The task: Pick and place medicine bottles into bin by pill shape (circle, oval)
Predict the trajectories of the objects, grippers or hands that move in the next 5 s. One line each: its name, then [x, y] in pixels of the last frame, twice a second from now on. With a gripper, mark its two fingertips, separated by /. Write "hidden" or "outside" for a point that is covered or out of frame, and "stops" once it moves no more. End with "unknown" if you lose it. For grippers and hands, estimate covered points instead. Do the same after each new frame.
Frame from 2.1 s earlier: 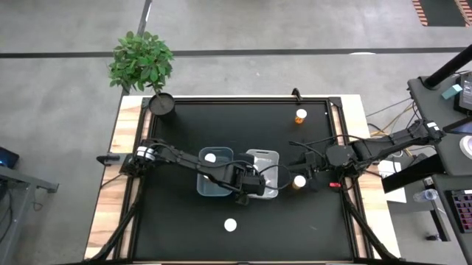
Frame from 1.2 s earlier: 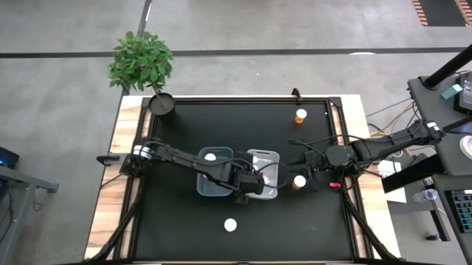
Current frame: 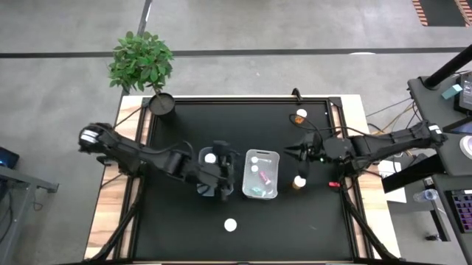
small orange bottle with white cap: [301, 116] hidden [301, 116] [301, 116] [301, 116] [297, 116] [292, 115] [287, 114] [265, 126] [245, 136] [234, 145]
left gripper: [240, 155]/[237, 170] [229, 164]/[230, 166] [224, 161]/[225, 163] [223, 160]/[224, 162] [223, 160]/[223, 162] [223, 160]/[223, 162] [223, 160]/[223, 162] [223, 160]/[223, 162] [223, 160]/[223, 162] [223, 158]/[223, 160] [222, 155]/[223, 157]
right gripper: [283, 152]/[283, 148] [282, 130]/[282, 124] [289, 117]/[286, 107] [298, 119]/[292, 110] [302, 120]/[296, 113] [299, 120]/[293, 113] [293, 119]/[288, 112] [288, 119]/[283, 111] [269, 131]/[265, 122] [249, 141]/[246, 132] [237, 148]/[234, 140]

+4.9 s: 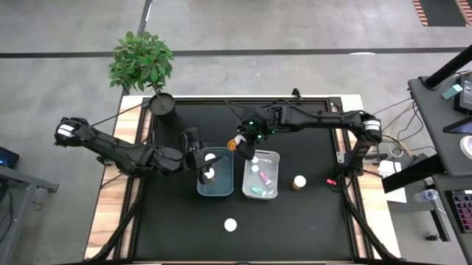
small orange bottle with white cap: [235, 143] [228, 151] [221, 160] stops
left gripper: [223, 155]/[223, 158] [221, 154]/[222, 156] [220, 152]/[221, 155] [220, 152]/[221, 155] [220, 152]/[221, 155] [219, 147]/[221, 155] [218, 143]/[221, 155] [218, 142]/[221, 155] [218, 142]/[221, 154] [220, 142]/[223, 155] [226, 147]/[229, 161]
right gripper: [238, 146]/[235, 138] [231, 155]/[228, 146] [224, 163]/[221, 154] [224, 163]/[222, 154] [225, 164]/[222, 152] [232, 167]/[230, 152] [251, 174]/[248, 159] [266, 188]/[263, 174] [275, 187]/[272, 171] [284, 185]/[280, 168] [291, 181]/[287, 163]

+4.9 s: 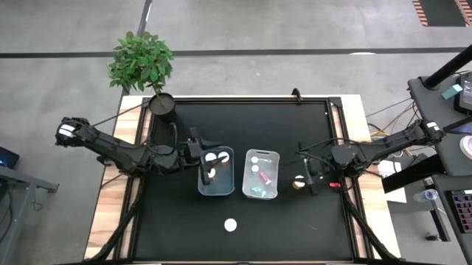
left gripper: [223, 144]/[227, 157] [240, 162]/[241, 177] [240, 189]/[236, 203] [239, 211]/[231, 224] [237, 215]/[228, 228] [235, 219]/[225, 230] [234, 219]/[226, 228] [234, 216]/[227, 225] [234, 203]/[228, 213] [228, 175]/[224, 185] [225, 169]/[222, 179]
right gripper: [289, 182]/[285, 164] [297, 177]/[294, 159] [301, 176]/[296, 157] stops

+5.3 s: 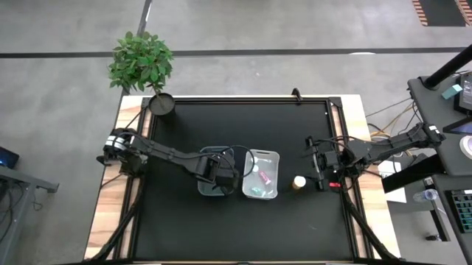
left gripper: [224, 166]/[221, 176] [224, 165]/[221, 176] [224, 165]/[221, 175] [224, 164]/[221, 176] [225, 163]/[221, 177] [227, 162]/[223, 177] [233, 165]/[229, 180] [239, 167]/[235, 183] [237, 161]/[235, 179] [234, 155]/[235, 173] [234, 155]/[235, 173]
right gripper: [303, 176]/[299, 157] [303, 176]/[299, 157] [303, 176]/[299, 157] [303, 176]/[299, 157] [303, 176]/[299, 157] [303, 176]/[299, 157] [298, 174]/[297, 156] [293, 173]/[293, 158] [294, 180]/[289, 169] [294, 188]/[289, 177] [299, 190]/[293, 177]

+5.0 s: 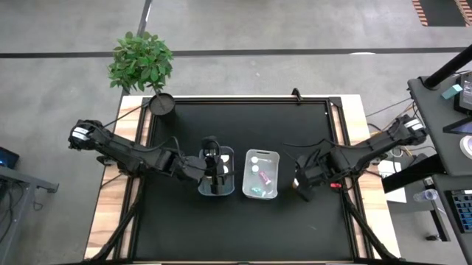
large amber bottle with white cap: [299, 183] [299, 183] [299, 183] [299, 183] [298, 181] [294, 177] [278, 175] [267, 172] [263, 172] stops
left gripper: [234, 155]/[235, 173] [234, 155]/[235, 173] [234, 155]/[236, 173] [235, 154]/[237, 172] [236, 154]/[238, 172] [239, 155]/[241, 172] [250, 159]/[252, 177] [260, 163]/[261, 180] [262, 164]/[261, 180] stops
right gripper: [299, 190]/[293, 177] [301, 191]/[294, 177] [300, 191]/[294, 178] [299, 190]/[294, 178] [298, 188]/[295, 178] [294, 183]/[292, 172] [278, 181]/[278, 169] [267, 178]/[267, 166] [264, 177]/[263, 166] [263, 177]/[263, 166] [264, 180]/[263, 161]

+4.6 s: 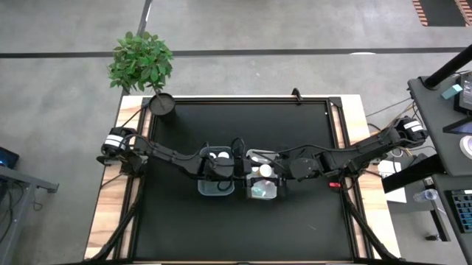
large amber bottle with white cap: [263, 172] [263, 172] [246, 169] [227, 175] [224, 179] [222, 176] [224, 178] stops
left gripper: [261, 167]/[260, 177] [261, 167]/[260, 177] [244, 164]/[242, 175] [226, 172]/[223, 181] [222, 174]/[222, 185] [219, 171]/[222, 181] [221, 173]/[224, 183] stops
right gripper: [263, 177]/[263, 166] [265, 181]/[263, 161] [283, 163]/[281, 143] [281, 163]/[281, 143] [276, 160]/[280, 144] [275, 159]/[280, 144] [275, 159]/[280, 144] [277, 160]/[281, 145] [279, 161]/[281, 146] stops

